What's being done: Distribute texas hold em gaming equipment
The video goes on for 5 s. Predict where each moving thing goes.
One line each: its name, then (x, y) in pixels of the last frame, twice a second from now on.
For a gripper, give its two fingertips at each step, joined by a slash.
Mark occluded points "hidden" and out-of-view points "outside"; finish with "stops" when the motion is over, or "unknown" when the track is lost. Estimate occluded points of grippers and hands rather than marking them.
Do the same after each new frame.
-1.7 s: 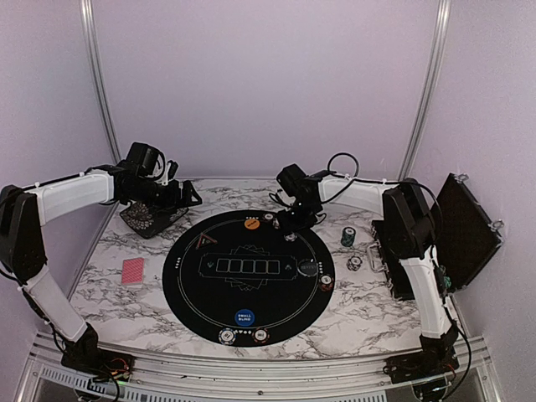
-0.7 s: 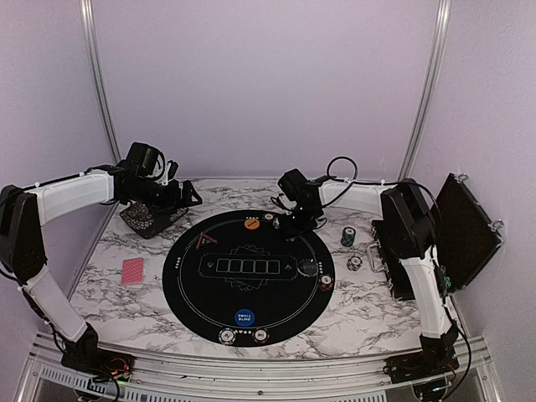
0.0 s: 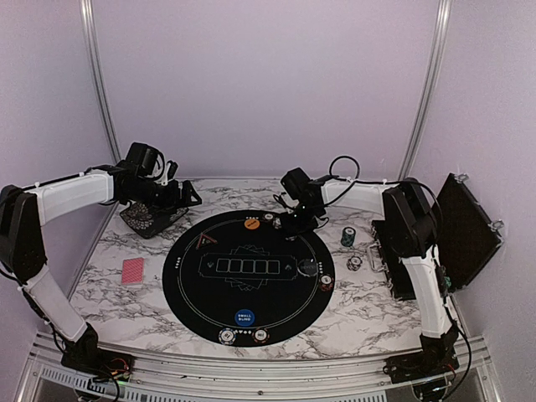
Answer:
black and white poker chips: (291, 236) (291, 234) hidden hidden (282, 219) stops
right gripper: (286, 238)/(294, 232) (287, 236)/(295, 231) (284, 228)/(291, 223) (279, 218)/(286, 213) (279, 218)/(286, 213) (282, 221)/(289, 216) (292, 218)/(298, 213) (297, 220)/(302, 216) (295, 222)/(300, 219) stops

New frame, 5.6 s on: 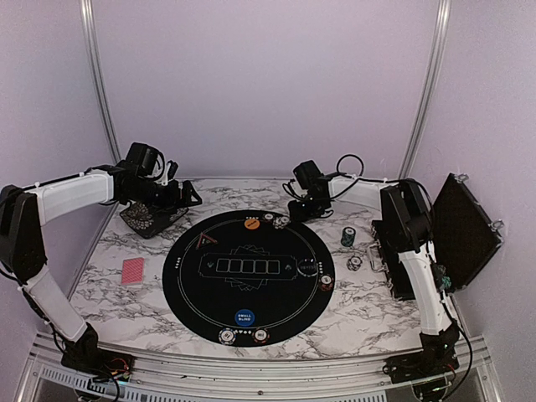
right gripper: (291, 222)/(296, 219) (290, 222)/(295, 219) (290, 223)/(295, 219) (298, 218)/(303, 214) (320, 216)/(324, 211) (344, 247)/(344, 239) (348, 258)/(349, 250) (348, 263)/(350, 255) (349, 270)/(352, 260) stops

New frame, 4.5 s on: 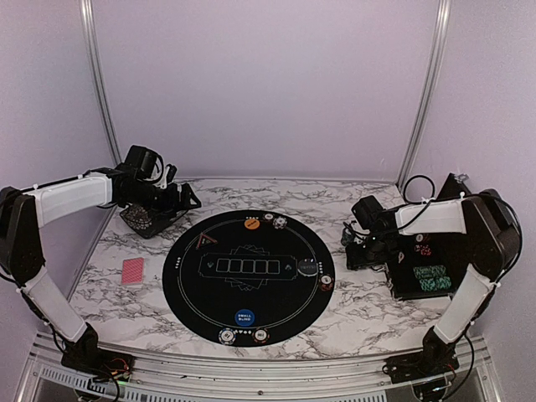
right gripper: (350, 270)/(352, 260) (352, 270)/(353, 260) (352, 270)/(353, 260) (347, 268)/(348, 258) (342, 266)/(343, 257) (337, 265)/(338, 256) (332, 266)/(333, 257) (327, 268)/(328, 259) (323, 269)/(325, 260) stops

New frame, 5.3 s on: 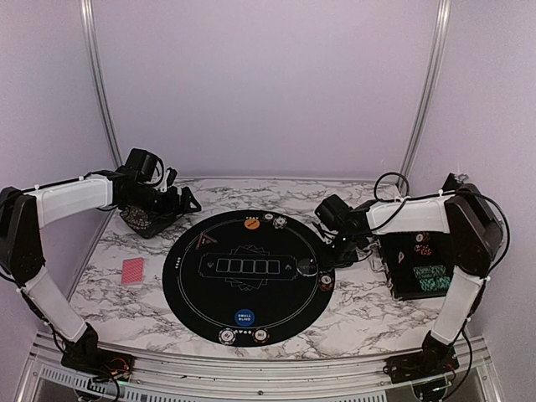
right gripper: (323, 271)/(325, 261) (323, 271)/(325, 261) (323, 271)/(325, 261) (322, 271)/(324, 261) (320, 272)/(323, 260) (320, 272)/(323, 260) (321, 271)/(323, 260) (320, 272)/(323, 260) (318, 272)/(323, 259) (317, 264)/(322, 252) (317, 249)/(322, 238)

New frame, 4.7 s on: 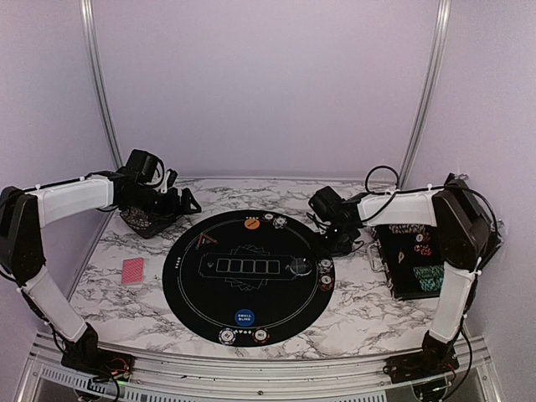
right gripper: (317, 258)/(322, 246) (318, 241)/(323, 231) (330, 227)/(334, 217) (339, 225)/(342, 215) (339, 229)/(344, 219) (342, 235)/(347, 226) (342, 238)/(350, 229) stops

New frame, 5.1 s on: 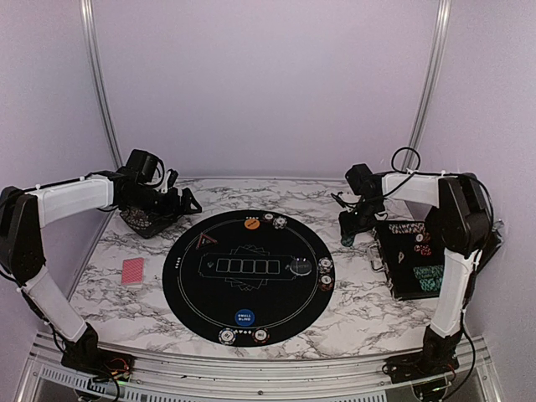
right gripper: (343, 237)/(352, 230) (344, 237)/(352, 230) (344, 236)/(352, 230) (341, 235)/(349, 228) (336, 235)/(344, 229) (318, 245)/(328, 240) (300, 273)/(310, 268) (297, 305)/(307, 300) (290, 329)/(301, 324) (287, 333)/(298, 329) (283, 339)/(293, 335)

